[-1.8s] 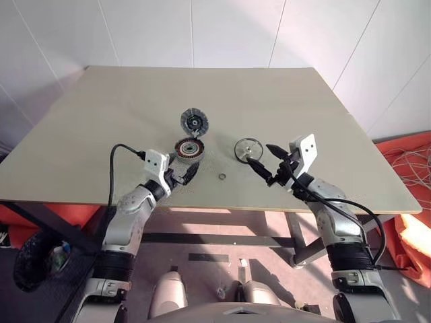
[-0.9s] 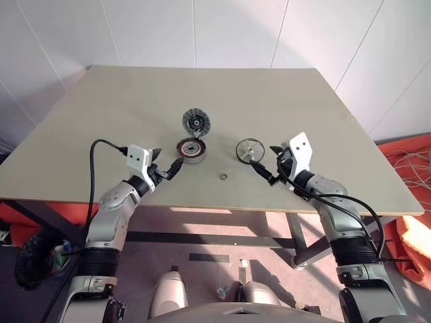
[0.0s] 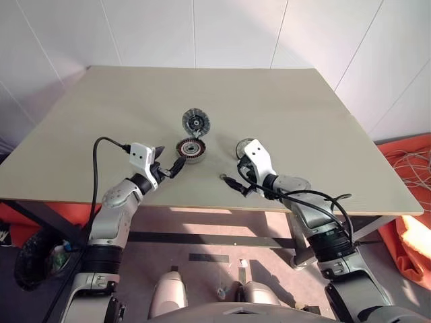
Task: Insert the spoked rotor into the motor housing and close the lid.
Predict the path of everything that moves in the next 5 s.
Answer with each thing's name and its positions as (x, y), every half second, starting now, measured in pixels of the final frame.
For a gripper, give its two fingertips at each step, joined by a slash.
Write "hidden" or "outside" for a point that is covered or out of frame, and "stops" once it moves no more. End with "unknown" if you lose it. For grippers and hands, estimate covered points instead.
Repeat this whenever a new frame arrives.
left gripper: (186, 157)/(165, 146) (185, 158)/(164, 148) (184, 158)/(163, 148) (183, 157)/(163, 147) (184, 157)/(163, 147) (183, 157)/(162, 147) (182, 157)/(161, 147) (181, 154)/(159, 145) (176, 140)/(154, 134) (178, 139)/(157, 133) (185, 147)/(166, 139)
right gripper: (223, 177)/(239, 163) (217, 182)/(233, 166) (213, 185)/(228, 169) (222, 177)/(227, 172) (223, 176)/(227, 172) (212, 164)/(216, 160) (200, 152)/(204, 148) (193, 144)/(197, 140) (201, 138)/(205, 134) (206, 134)/(209, 130) (209, 131)/(213, 127)

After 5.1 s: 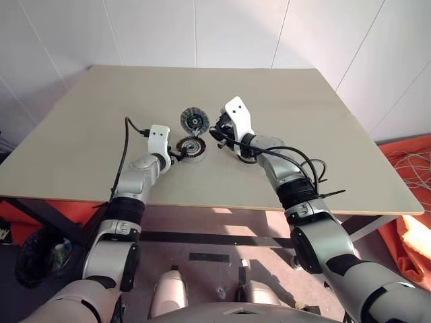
round motor housing: (191, 149) (192, 149) (192, 150) (192, 151) (189, 149) (197, 151) (198, 151) (200, 151) (199, 148) (204, 152) (209, 159)
round grey motor lid: (195, 121) (196, 122) (198, 123) (199, 124) (191, 122) (200, 122) (199, 122) (200, 122) (192, 121) (198, 124) (209, 129)
left gripper: (186, 148)/(168, 140) (186, 149)/(171, 142) (186, 150)/(175, 144) (187, 151)/(177, 147) (191, 141)/(182, 142) (189, 141)/(183, 142) (190, 142)/(184, 142) (192, 143)/(186, 144) (195, 142)/(188, 143) (199, 149)/(192, 148) (203, 159)/(196, 155)
right gripper: (209, 131)/(213, 127) (211, 131)/(215, 127) (212, 131)/(216, 127) (214, 131)/(218, 127) (215, 131)/(220, 127) (216, 132)/(220, 128) (216, 131)/(220, 128) stops

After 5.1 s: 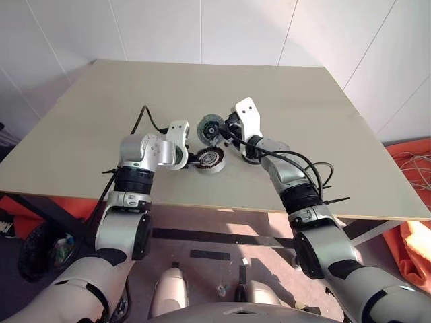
small metal ring: hidden hidden hidden (236, 129) (217, 150) (206, 161) (207, 162) stops
round grey motor lid: (211, 130) (215, 134) (218, 135) (221, 137) (217, 137) stops
left gripper: (203, 161)/(197, 157) (203, 162)/(196, 157) (202, 159)/(193, 154) (201, 157)/(183, 148) (208, 156)/(188, 146) (195, 151)/(174, 141) (190, 157)/(169, 146) (189, 158)/(168, 147) (193, 159)/(172, 148) (189, 157)/(169, 147) (190, 157)/(169, 146)
right gripper: (218, 129)/(222, 125) (221, 126)/(226, 122) (225, 122)/(230, 118) (233, 131)/(238, 126) (214, 153)/(220, 148) (203, 161)/(208, 158) (204, 163)/(209, 160) (203, 166)/(208, 161) (204, 166)/(209, 161) (205, 166)/(209, 162) (205, 162)/(210, 158)

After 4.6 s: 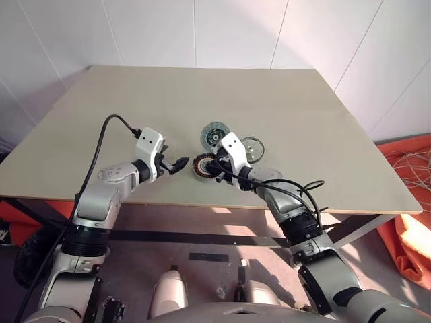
right gripper: (205, 166)/(209, 162) (205, 161)/(210, 157) (205, 157)/(211, 154) (205, 159)/(211, 155) (205, 160)/(210, 157) (205, 160)/(210, 157) (204, 157)/(209, 154) (203, 162)/(207, 159) (202, 164)/(206, 160) (214, 156)/(219, 153) (245, 145)/(254, 139)

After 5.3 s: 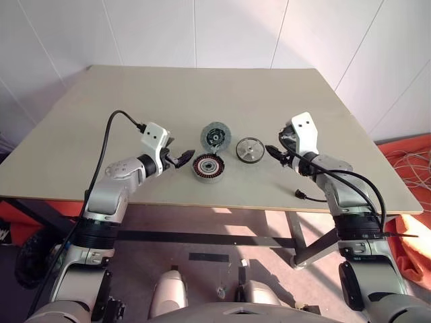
spoked metal rotor: (250, 150) (250, 150) (249, 149) (248, 144) (251, 144) (254, 143) (253, 141) (217, 151) (204, 159) (208, 160) (204, 162)
left gripper: (195, 150)/(174, 139) (196, 150)/(176, 138) (196, 151)/(175, 138) (195, 151)/(174, 138) (195, 150)/(174, 138) (195, 150)/(174, 137) (194, 147)/(173, 135) (187, 143)/(166, 131) (176, 143)/(154, 131) stops
right gripper: (265, 146)/(279, 135) (258, 158)/(263, 159) (249, 152)/(252, 155) (240, 145)/(239, 149) (247, 146)/(247, 150) (254, 147)/(256, 150) (256, 144)/(259, 147) (222, 153)/(226, 157) (211, 160)/(214, 163) (214, 162)/(217, 166) (210, 162)/(213, 166)

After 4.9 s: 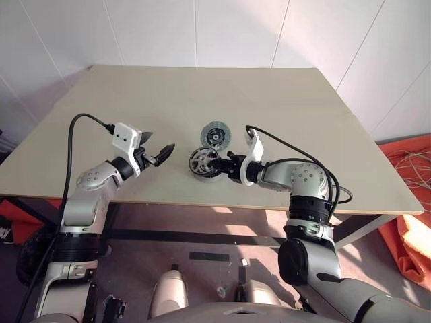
right gripper: (210, 162)/(213, 166) (208, 164)/(213, 167) (207, 161)/(212, 165) (210, 153)/(214, 157) (210, 150)/(214, 154) (206, 155)/(210, 159) (202, 160)/(207, 164) (202, 161)/(208, 165) (202, 161)/(210, 166) (208, 160)/(215, 167) (213, 160)/(219, 168)

